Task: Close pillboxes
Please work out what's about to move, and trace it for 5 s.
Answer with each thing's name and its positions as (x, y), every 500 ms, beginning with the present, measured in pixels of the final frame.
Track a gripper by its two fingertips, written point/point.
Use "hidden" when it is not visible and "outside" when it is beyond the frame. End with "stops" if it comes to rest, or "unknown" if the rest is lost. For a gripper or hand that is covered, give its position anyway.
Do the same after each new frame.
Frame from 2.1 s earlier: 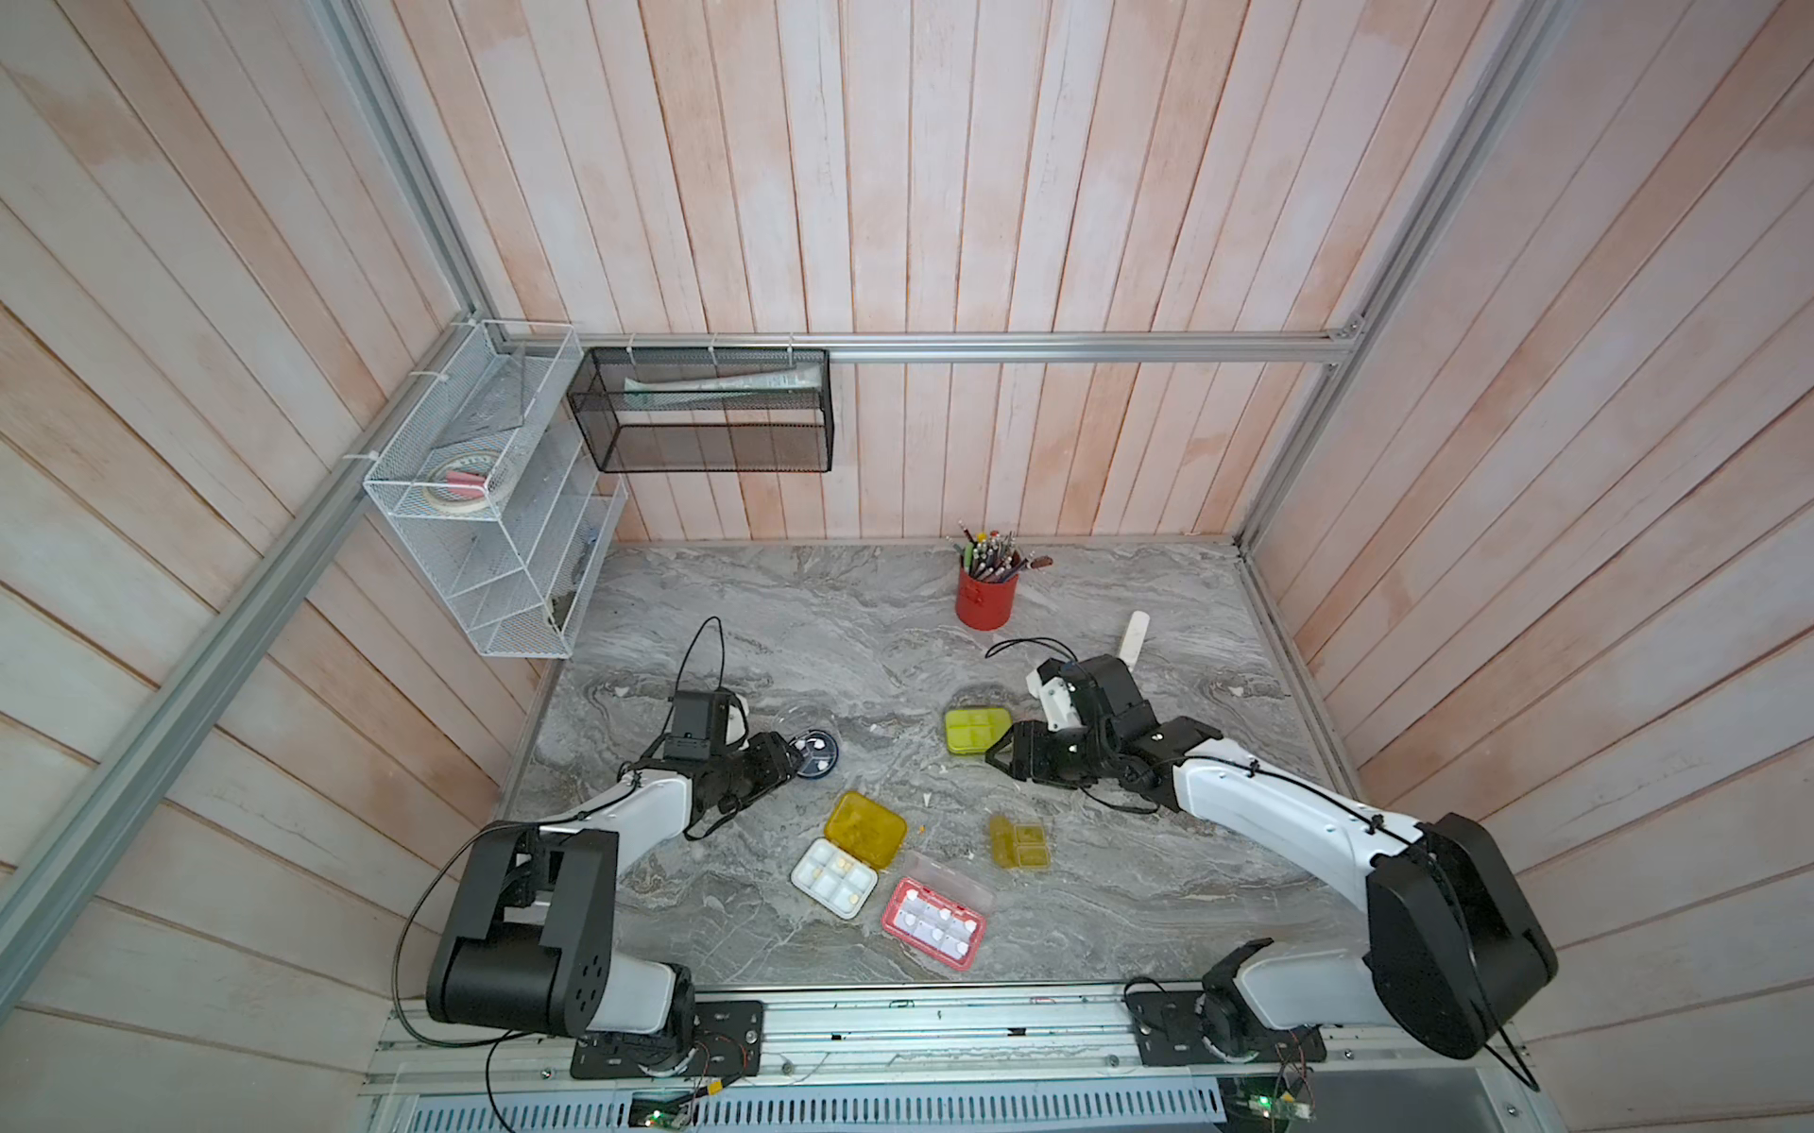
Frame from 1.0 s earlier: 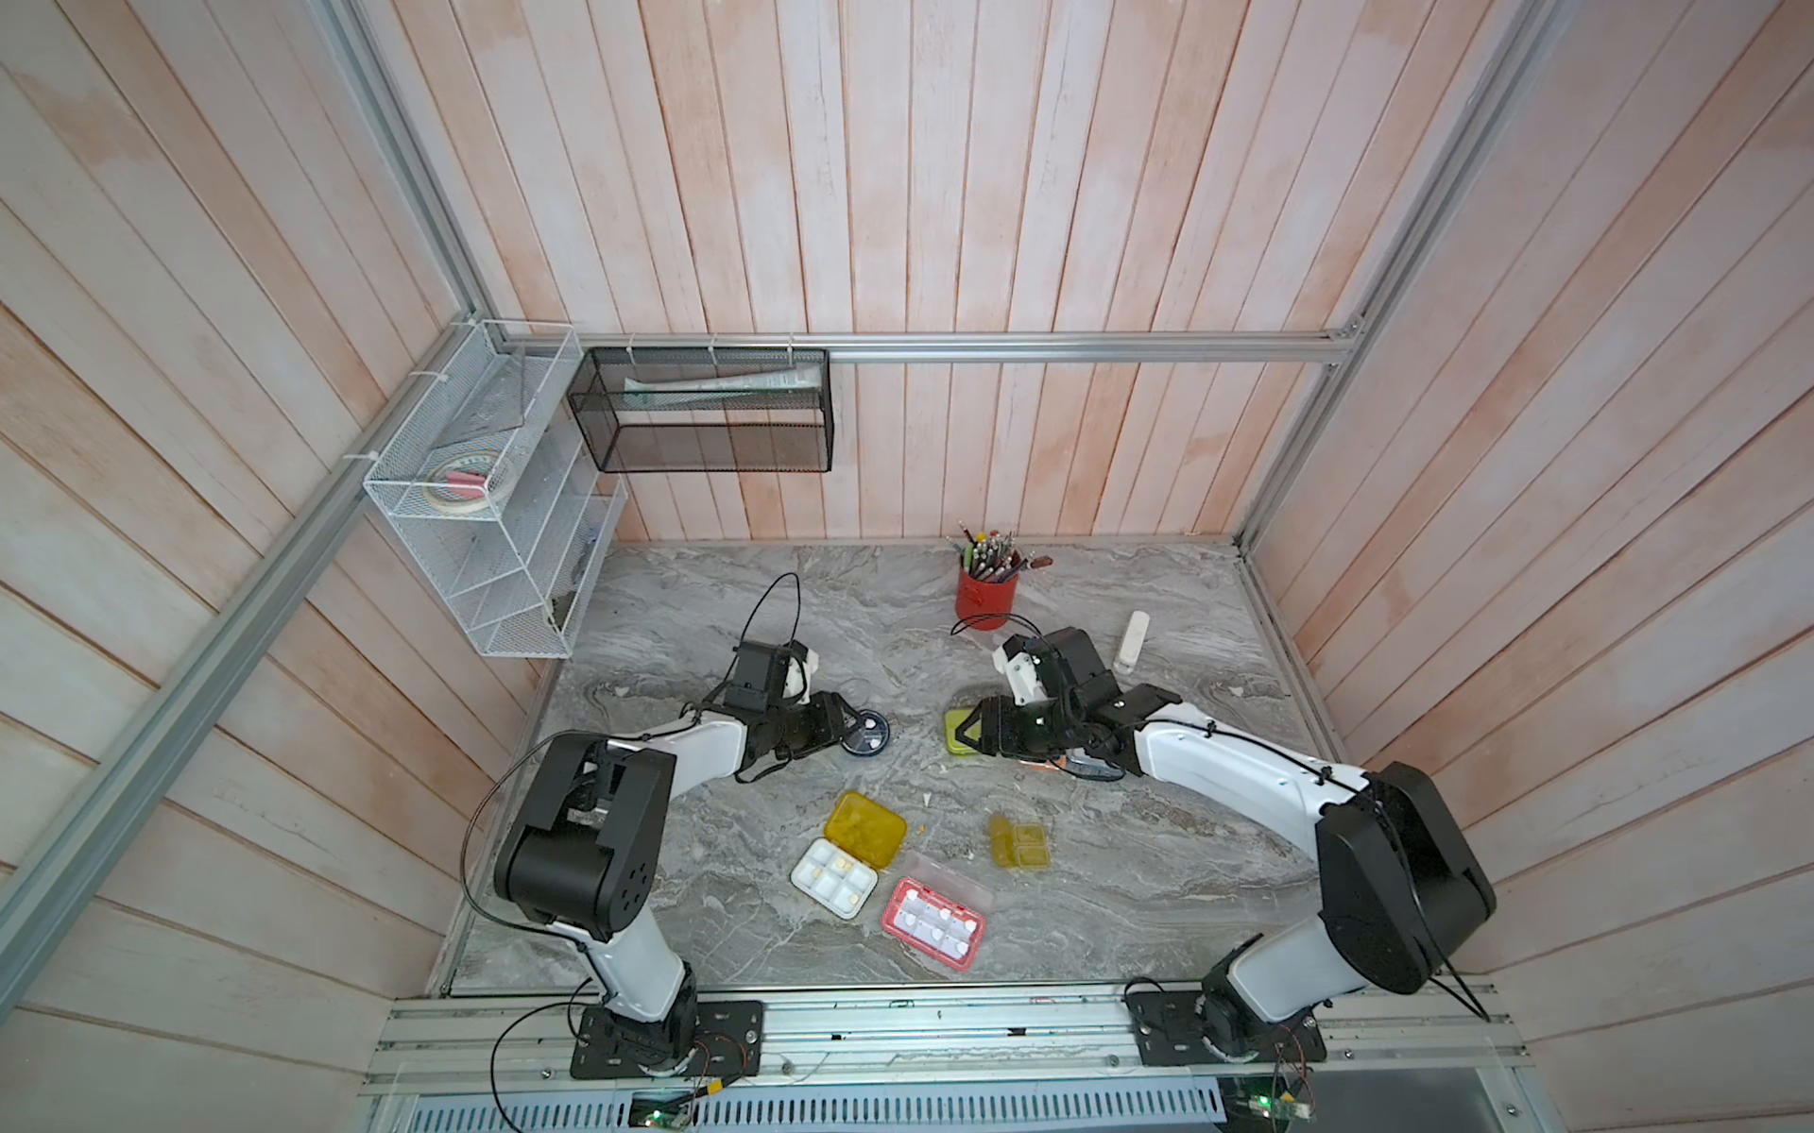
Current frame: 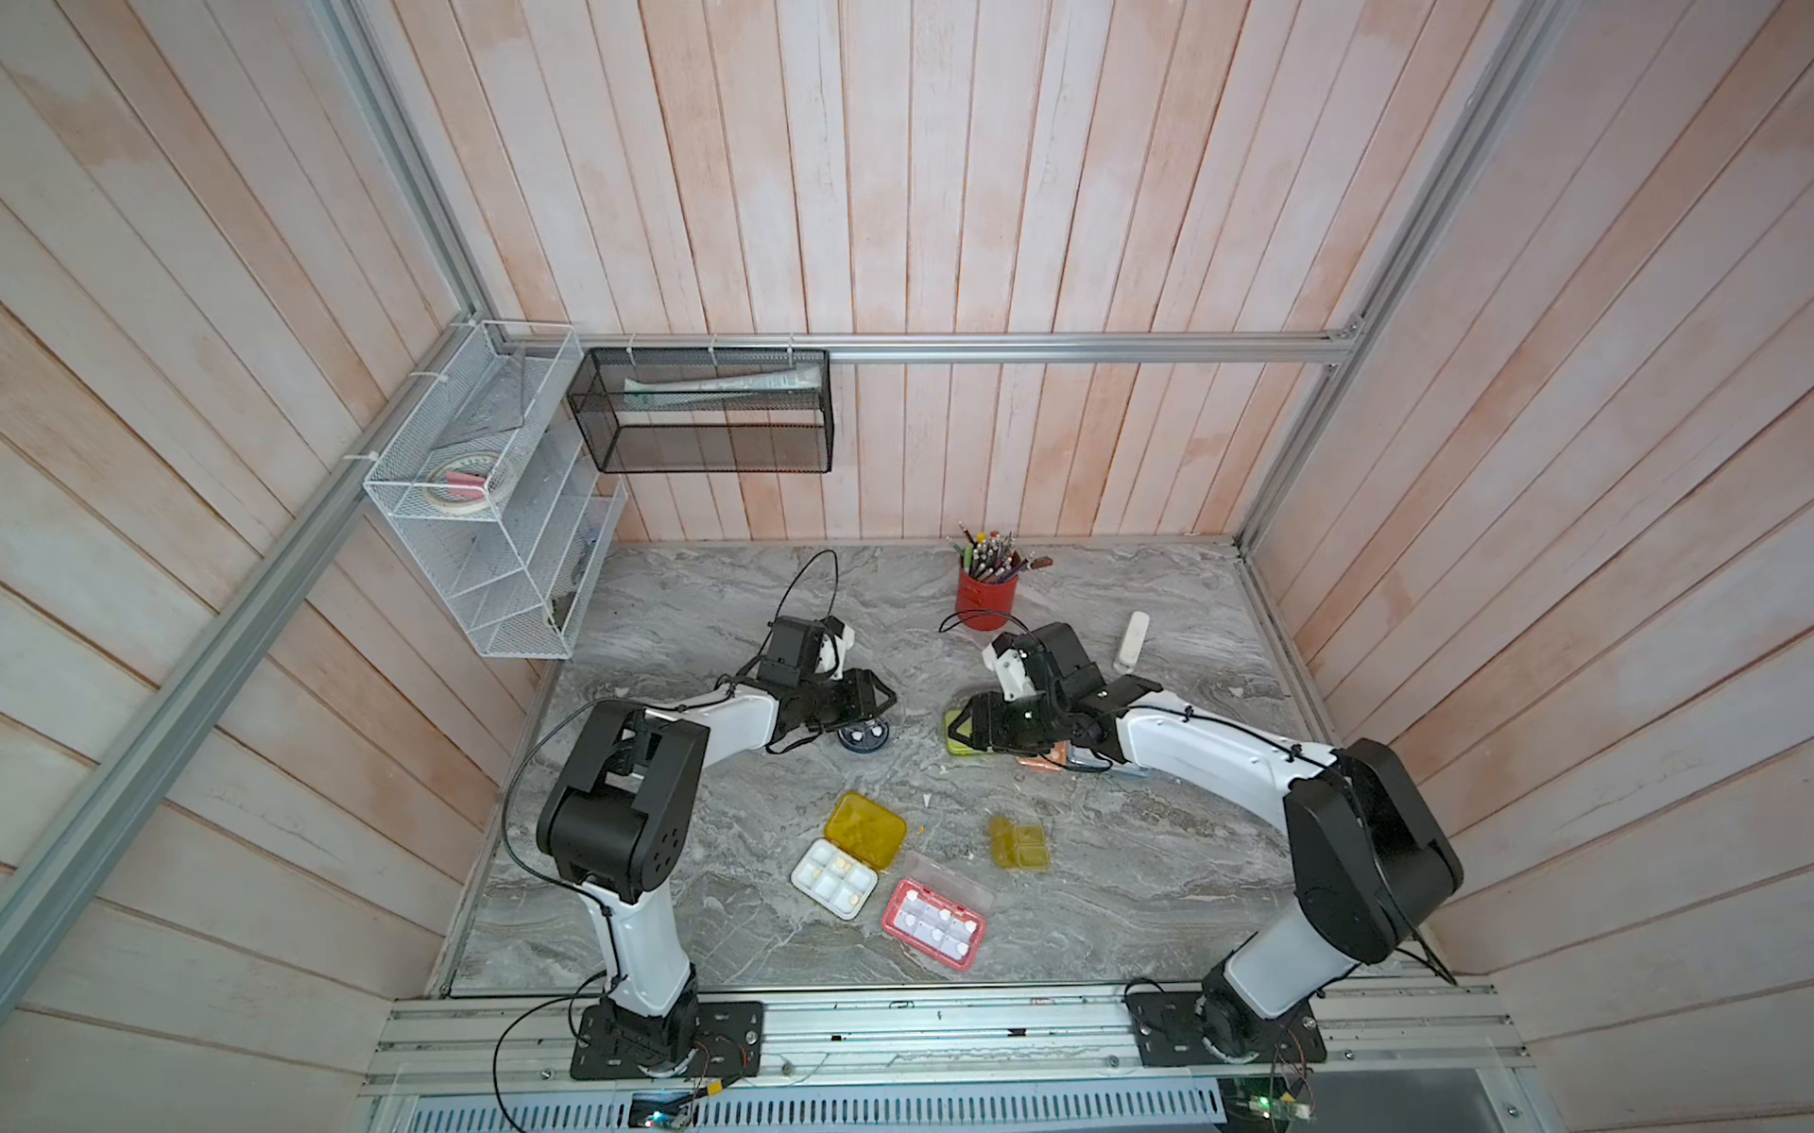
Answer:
robot's left gripper: (871, 705)/(896, 698) (858, 683)/(883, 676) (819, 708)/(840, 698) (833, 715)/(850, 704) (853, 734)/(868, 722) (858, 732)/(873, 720) (839, 674)/(858, 660) (861, 659)/(879, 645) (888, 662)/(905, 650) stops
robot's right gripper: (949, 732)/(977, 736) (940, 728)/(967, 732) (921, 707)/(948, 710) (922, 711)/(950, 715) (914, 715)/(942, 719) (902, 694)/(929, 698) (903, 740)/(931, 744) (899, 757)/(913, 759) (902, 772)/(904, 772) stops

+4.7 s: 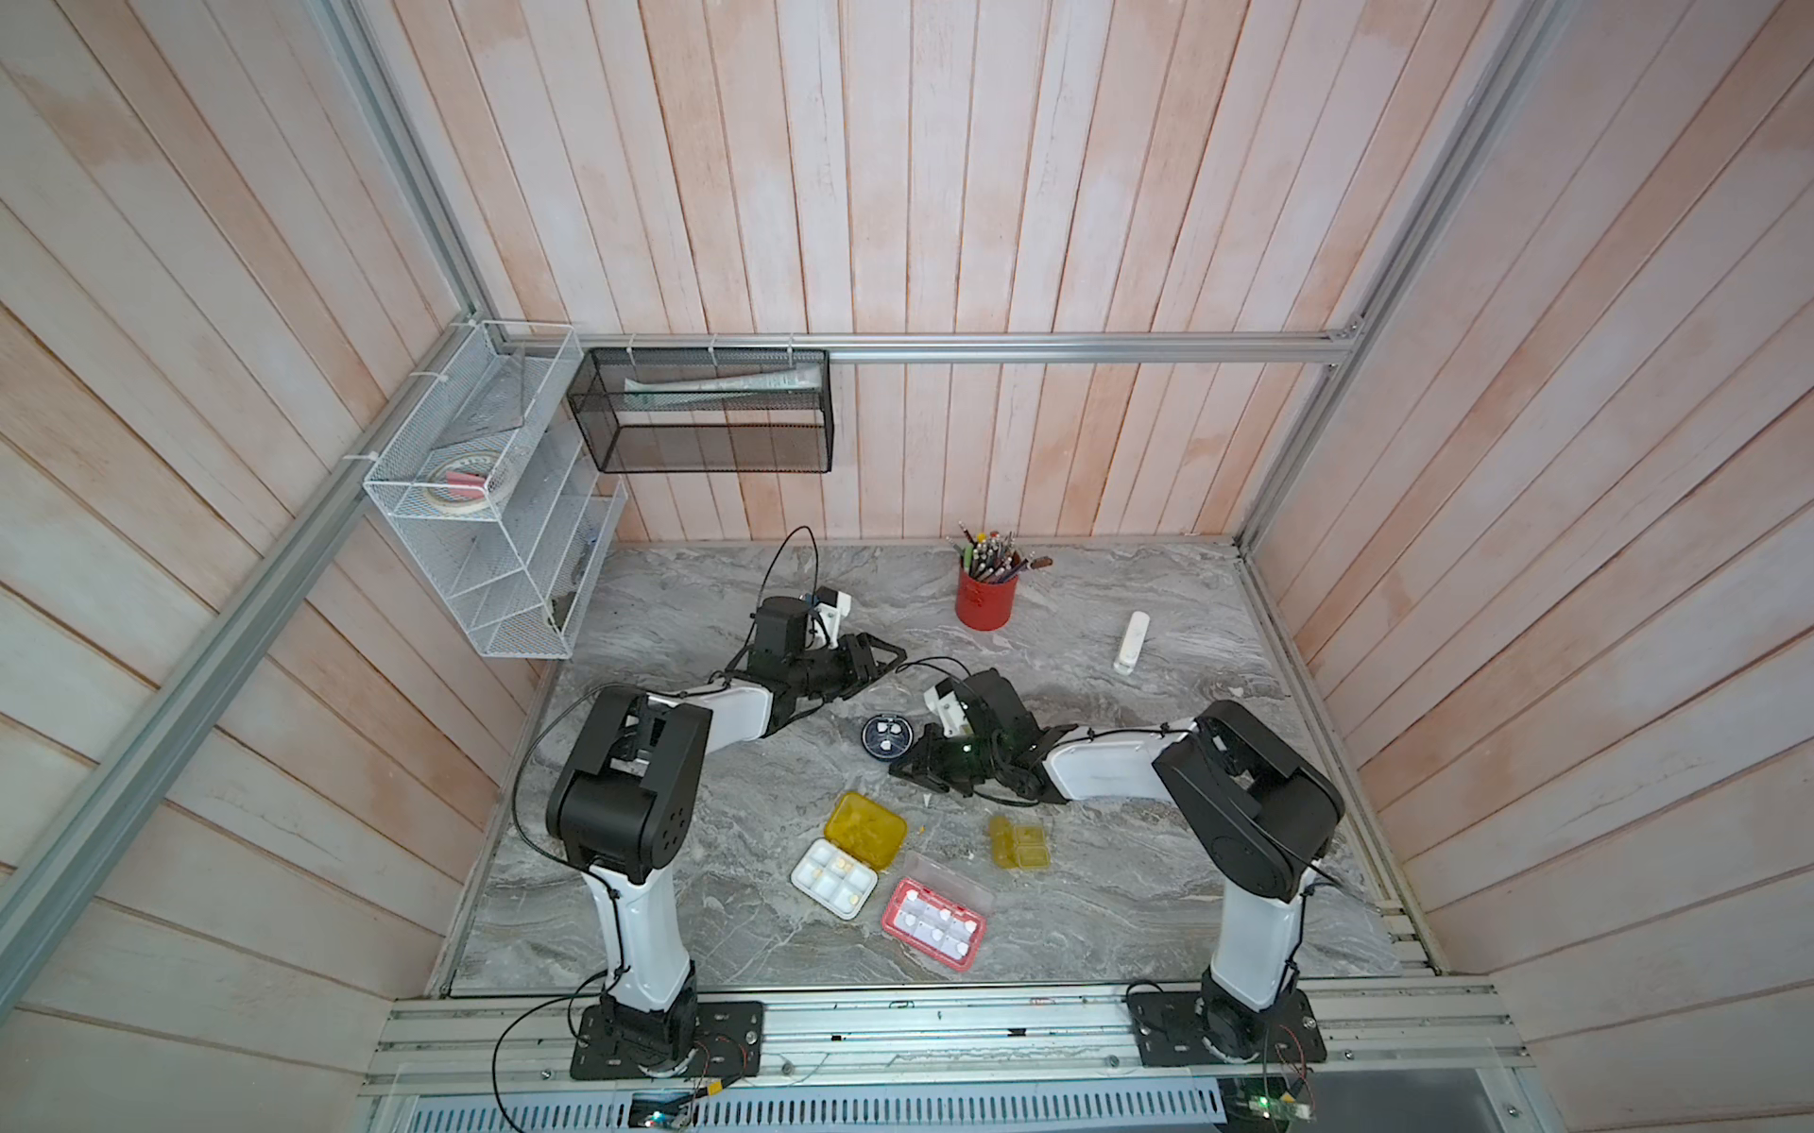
robot's left gripper: (888, 666)/(906, 654) (887, 674)/(904, 663) (885, 676)/(902, 666) (883, 688)/(899, 679) (883, 702)/(899, 692) (886, 712)/(902, 703) (897, 723)/(913, 714) stops

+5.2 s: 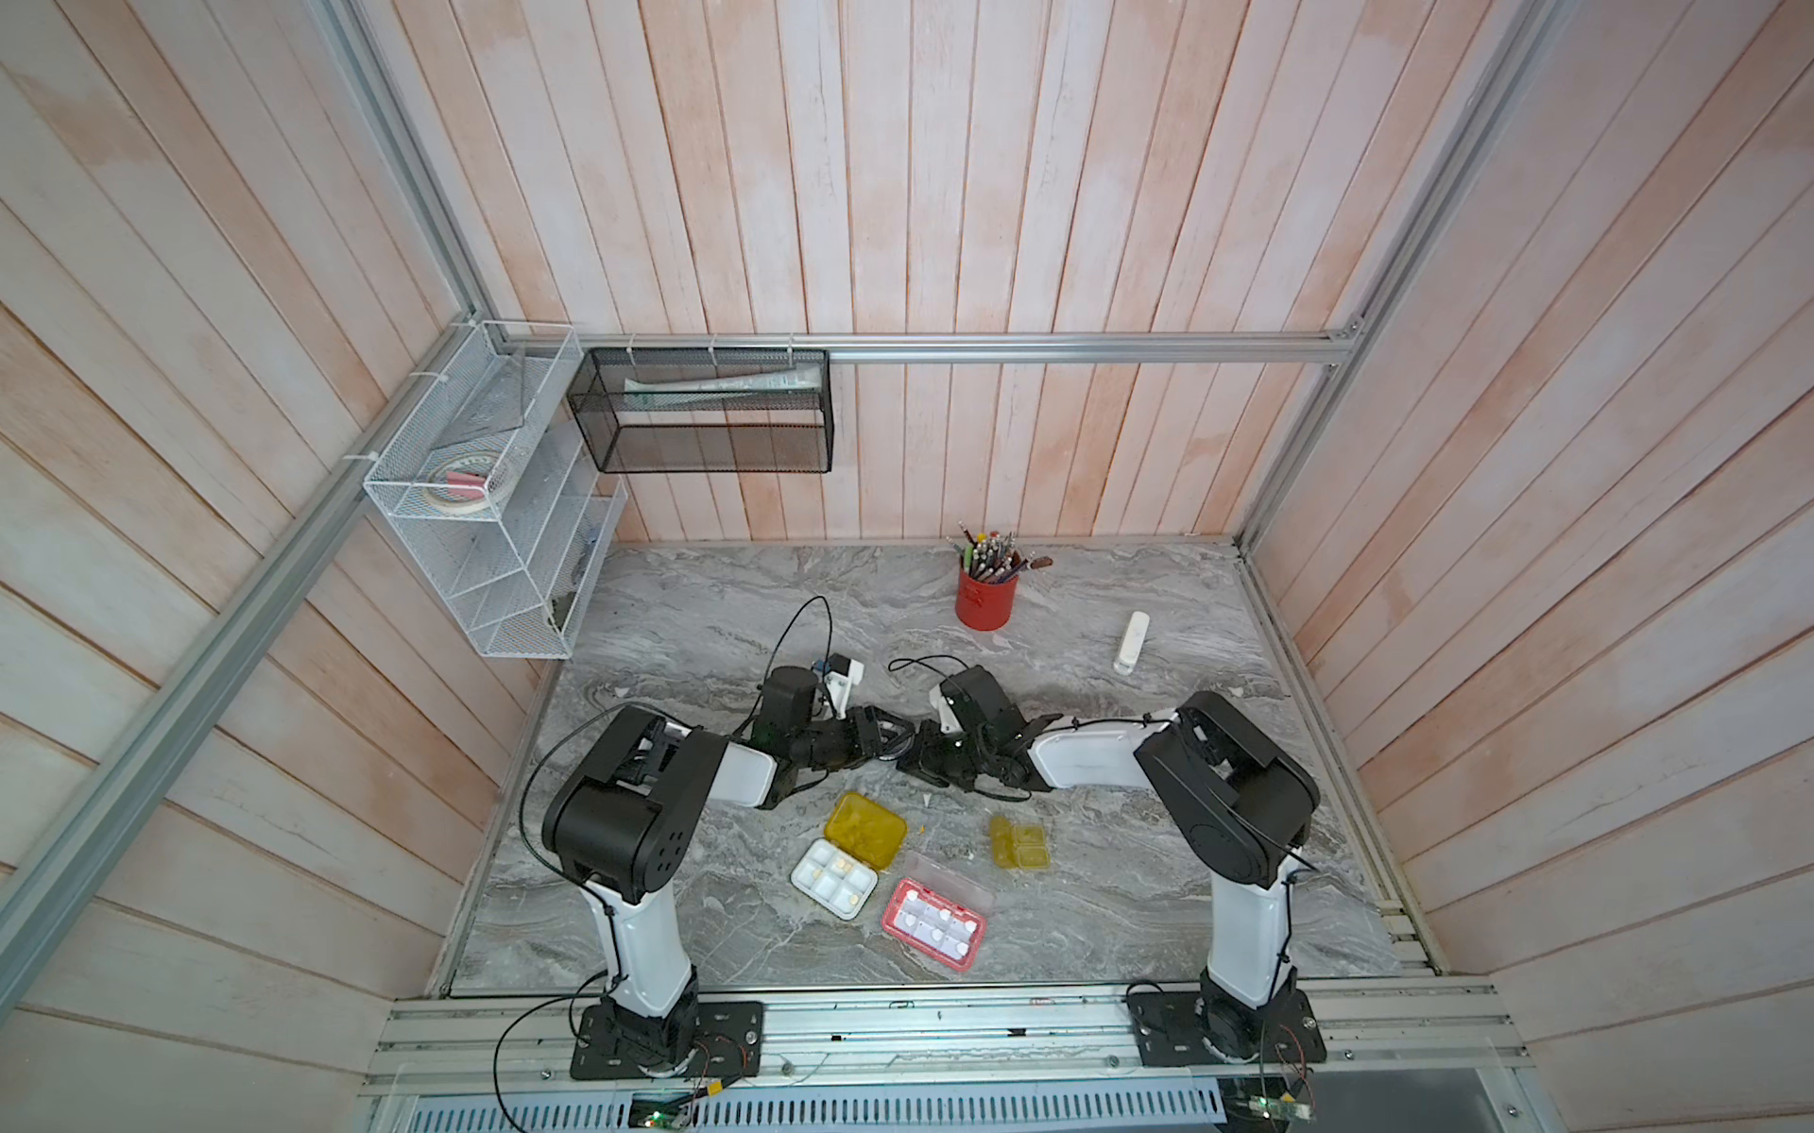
robot's left gripper: (897, 736)/(913, 729) (896, 731)/(912, 722) (852, 678)/(870, 669) (837, 701)/(858, 692) (860, 769)/(885, 762) (938, 810)/(970, 811) (975, 804)/(1008, 810) (976, 820)/(1010, 826) (988, 833)/(1020, 838) stops
robot's right gripper: (897, 766)/(897, 766) (901, 768)/(901, 768) (903, 728)/(903, 728) (964, 700)/(967, 700) (1023, 792)/(1032, 795) (1038, 816)/(1064, 828) (1075, 799)/(1103, 815) stops

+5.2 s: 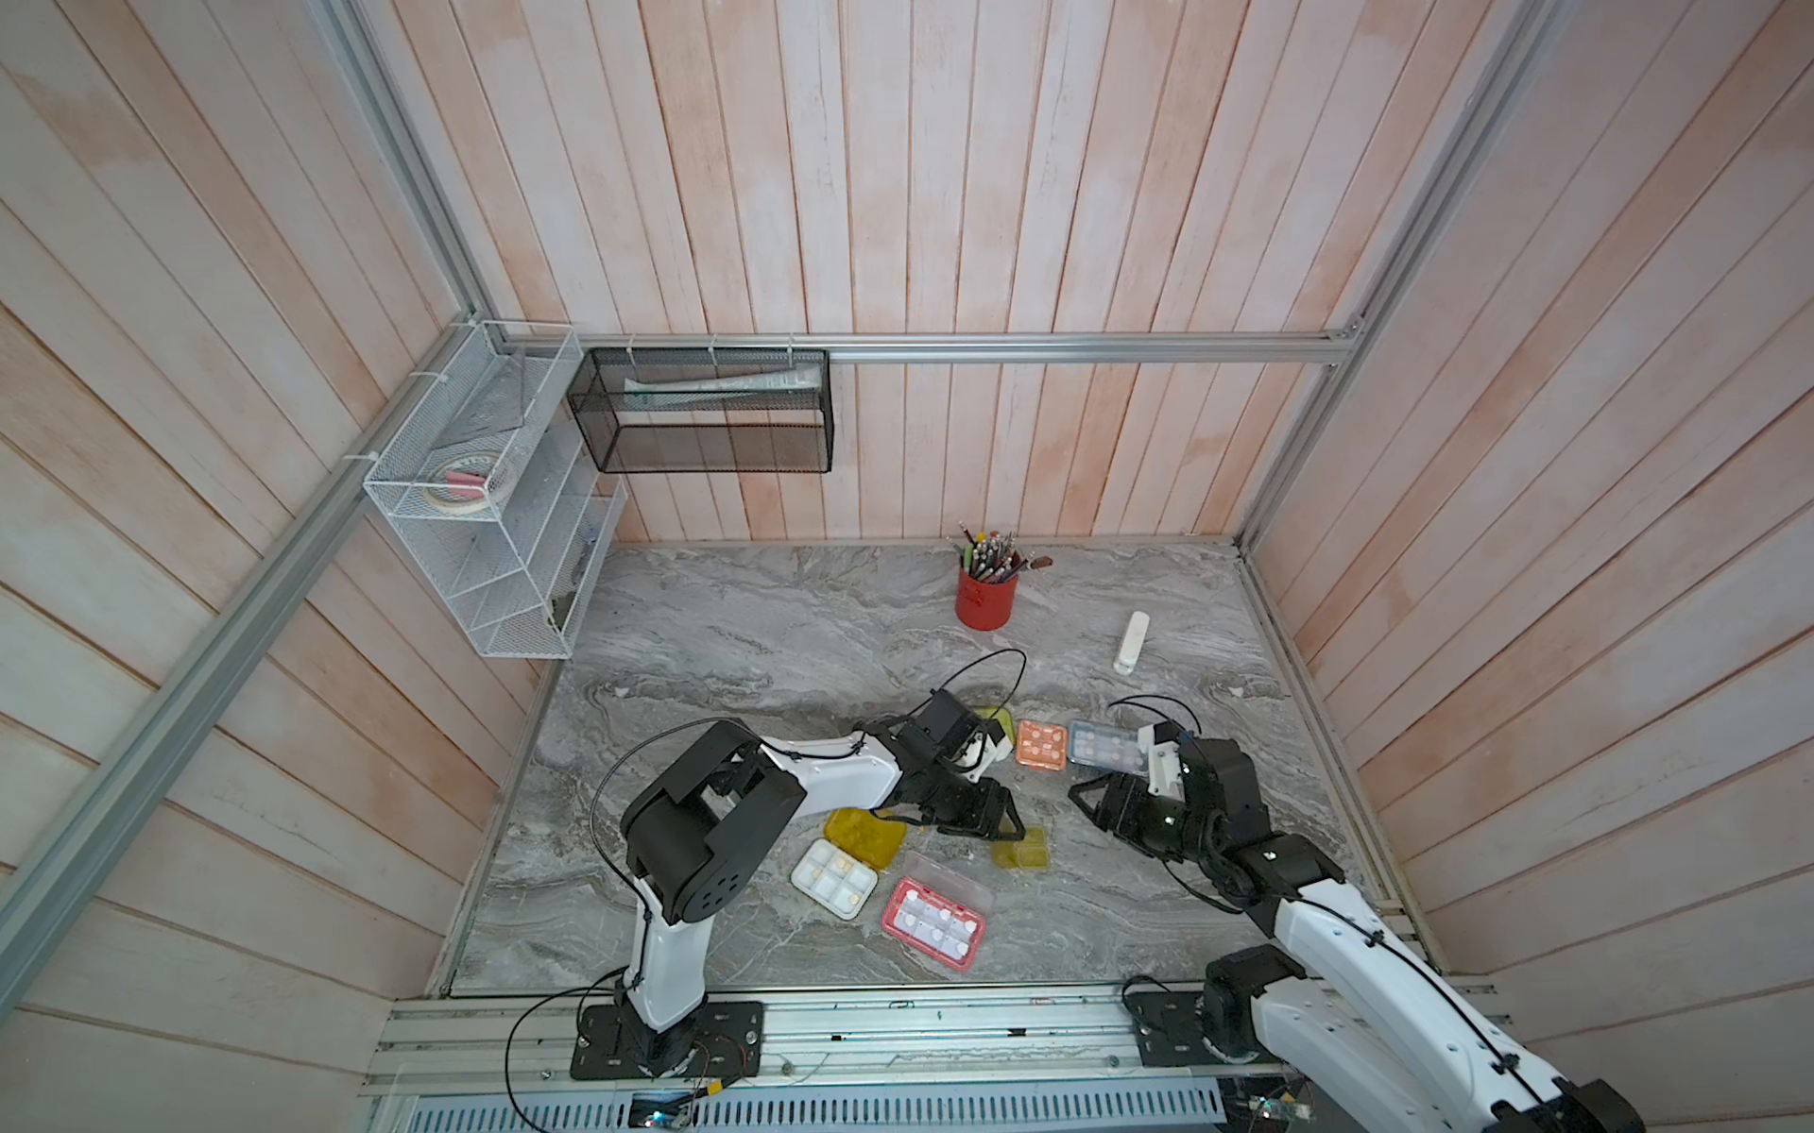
robot's right gripper: (1072, 791)/(1097, 806) (1072, 791)/(1097, 806) (1073, 791)/(1097, 807) (1073, 796)/(1098, 812) (1073, 806)/(1099, 822) (1057, 839)/(1079, 855) (1045, 857)/(1063, 872) (1040, 861)/(1055, 876) (1032, 863)/(1045, 875) (1036, 845)/(1046, 853) (1030, 841)/(1040, 848)

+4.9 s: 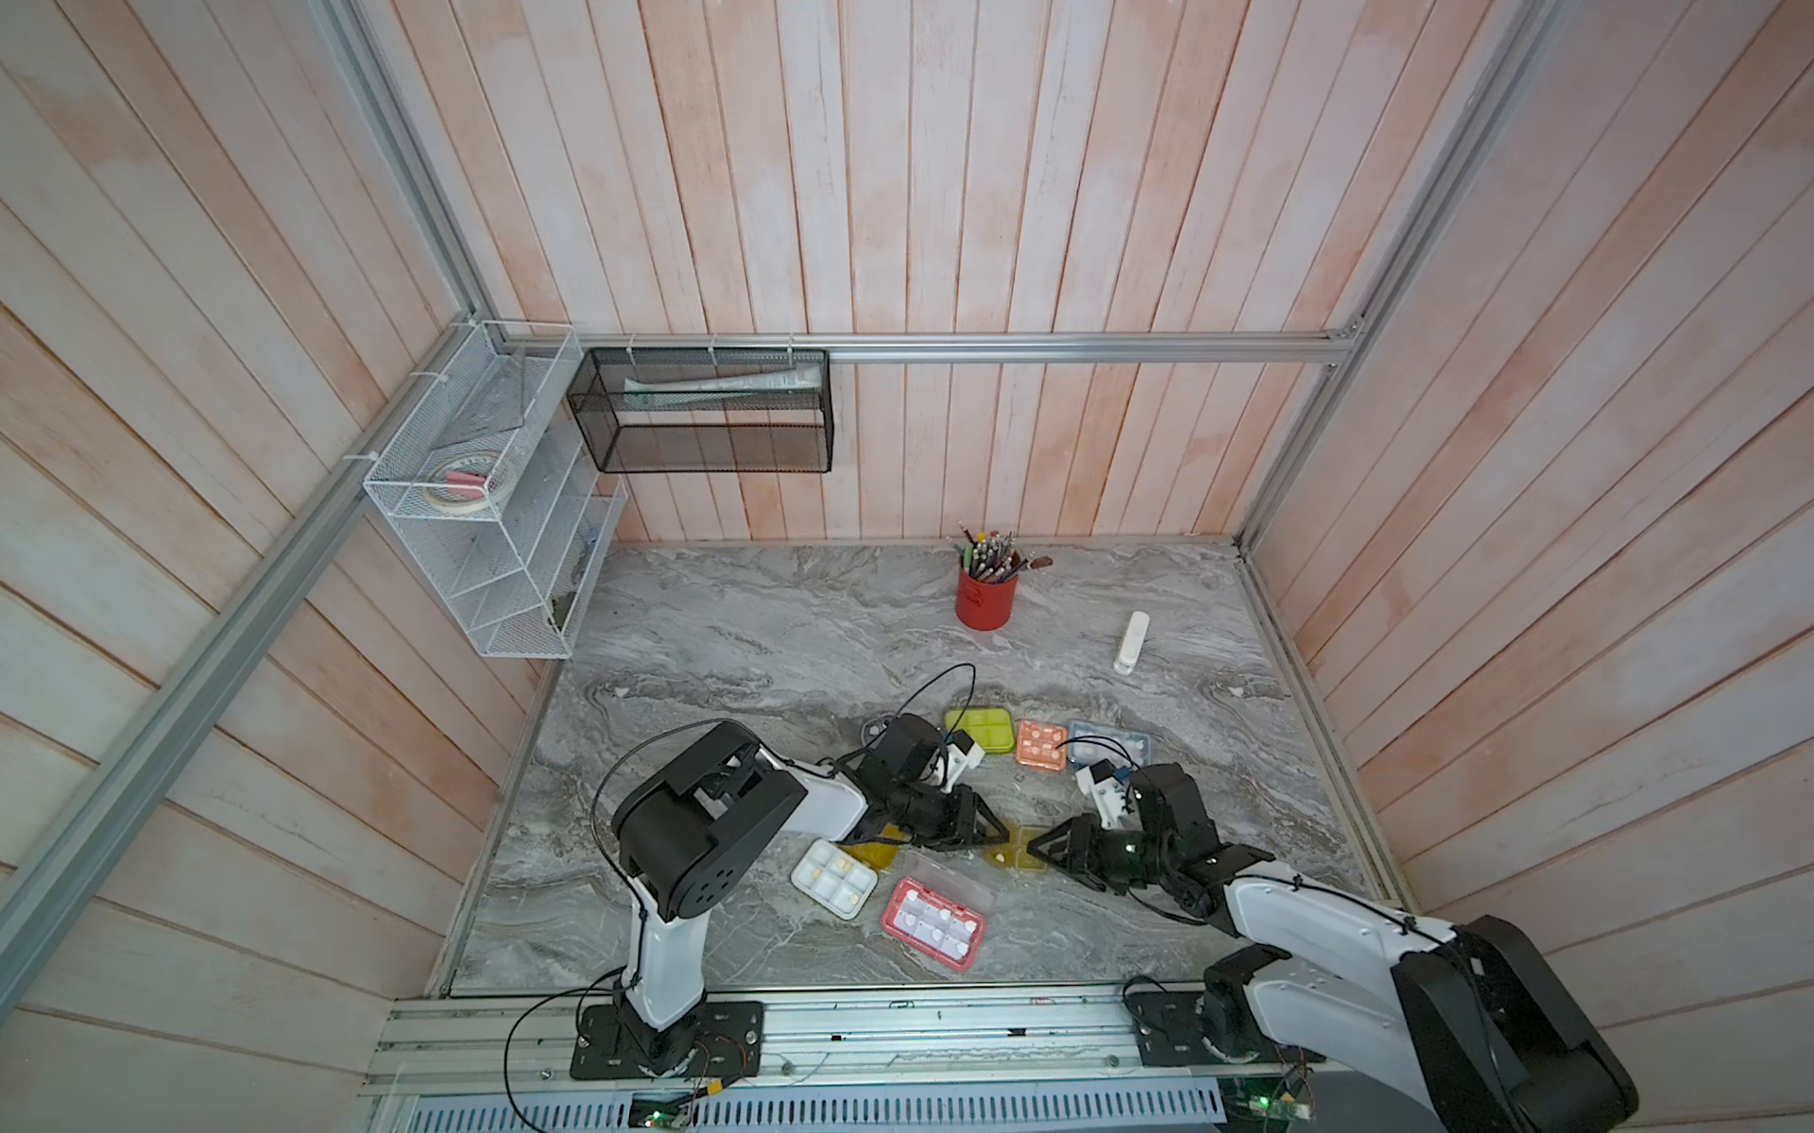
robot's left gripper: (995, 840)/(1008, 838) (996, 841)/(1009, 838) (993, 839)/(1010, 836) (976, 811)/(995, 806) (961, 798)/(980, 793) (951, 800)/(970, 795) (949, 800)/(969, 795) (946, 803)/(966, 798) (954, 798)/(973, 792) (982, 778)/(1000, 772) (995, 783)/(1014, 777)
robot's right gripper: (1029, 847)/(1040, 854) (1036, 840)/(1039, 842) (1041, 837)/(1043, 838) (1048, 825)/(1051, 825) (1031, 804)/(1034, 804) (1019, 804)/(1023, 802) (1012, 799)/(1029, 792) (1002, 766)/(1024, 760) (1013, 832)/(1032, 833) (1014, 865)/(1031, 869) (1018, 860)/(1034, 863)

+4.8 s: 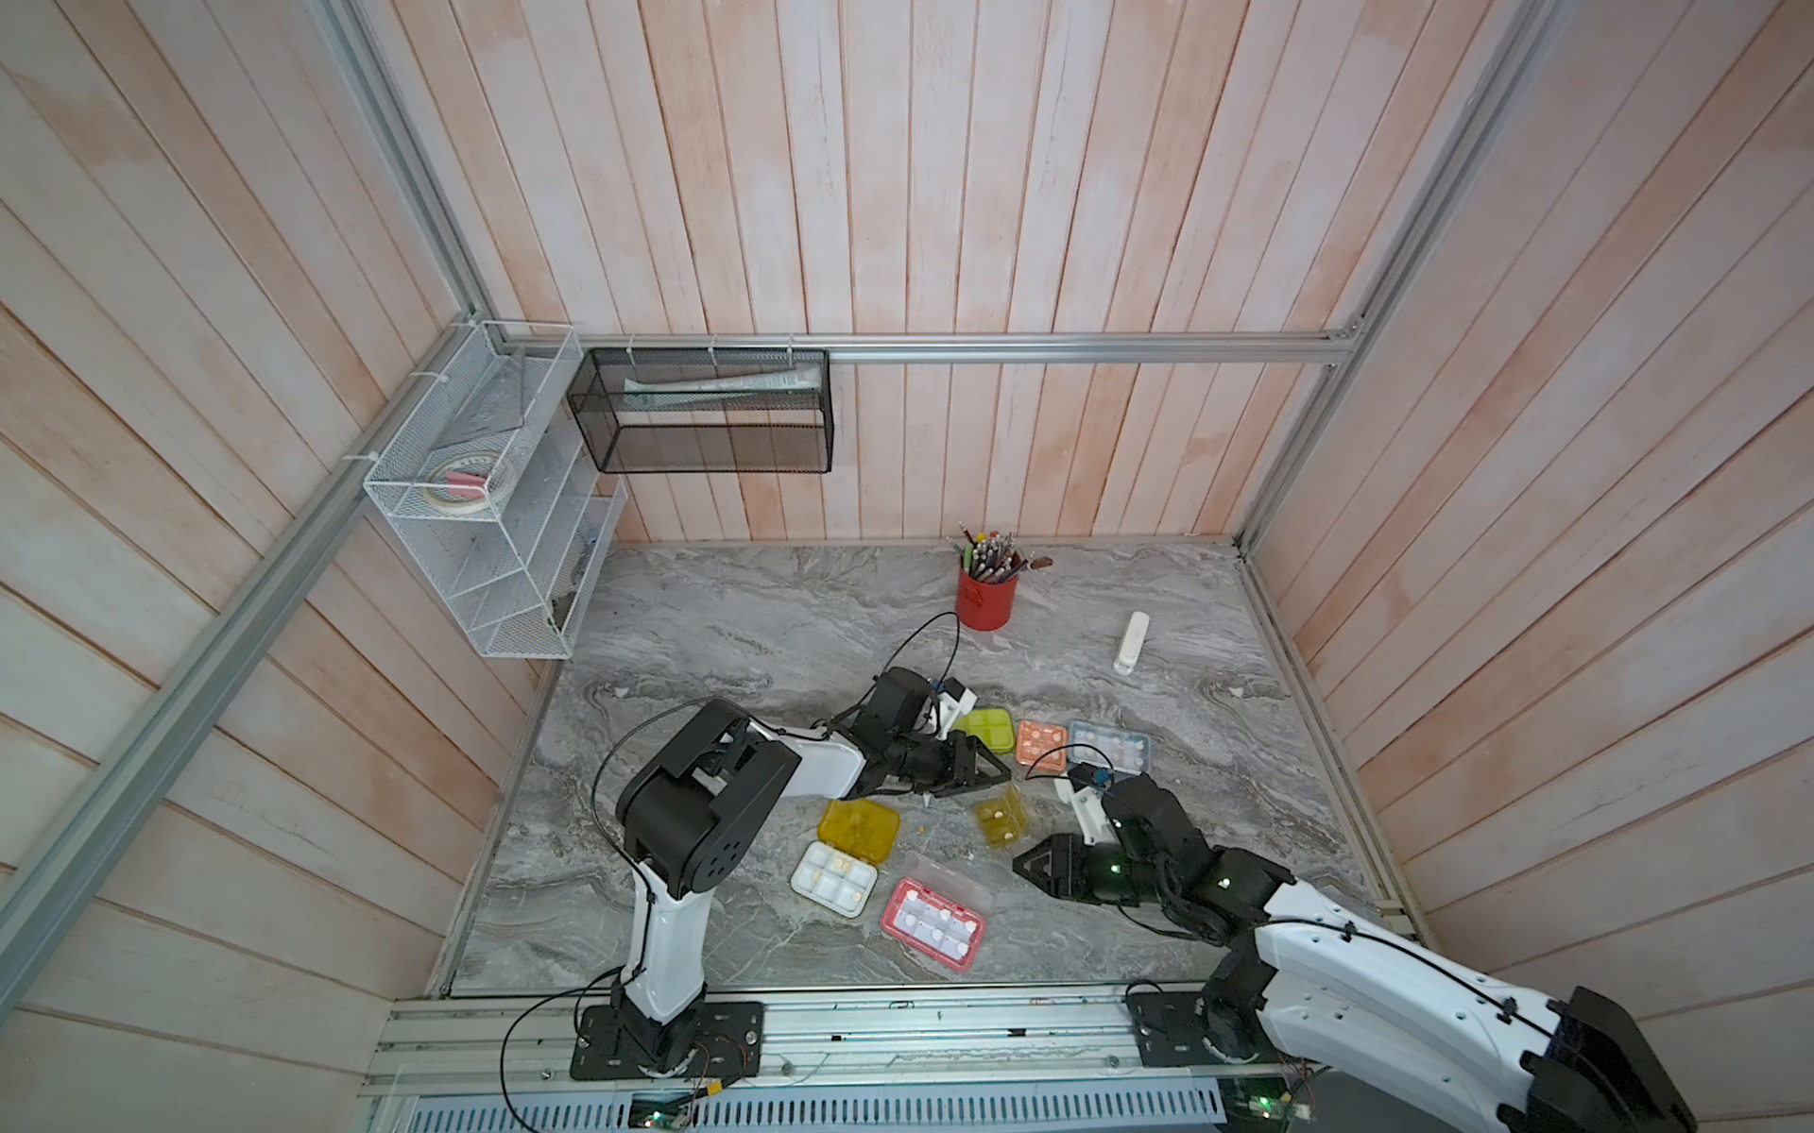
robot's left gripper: (992, 780)/(1010, 775) (1000, 787)/(1019, 782) (995, 805)/(1014, 800) (985, 817)/(1004, 812) (985, 818)/(1004, 813) (988, 823)/(1007, 818) (992, 825)/(1011, 820) (986, 833)/(1005, 828) (994, 827)/(1013, 822) (997, 816)/(1017, 812) (975, 767)/(995, 764)
robot's right gripper: (1015, 864)/(1031, 868) (1024, 856)/(1040, 860) (1030, 849)/(1047, 853) (1024, 855)/(1041, 860) (1015, 849)/(1037, 857) (1009, 860)/(1038, 873) (999, 847)/(1029, 857) (1002, 840)/(1034, 848) (1011, 829)/(1042, 838) (1013, 823)/(1044, 831) (1017, 840)/(1047, 849)

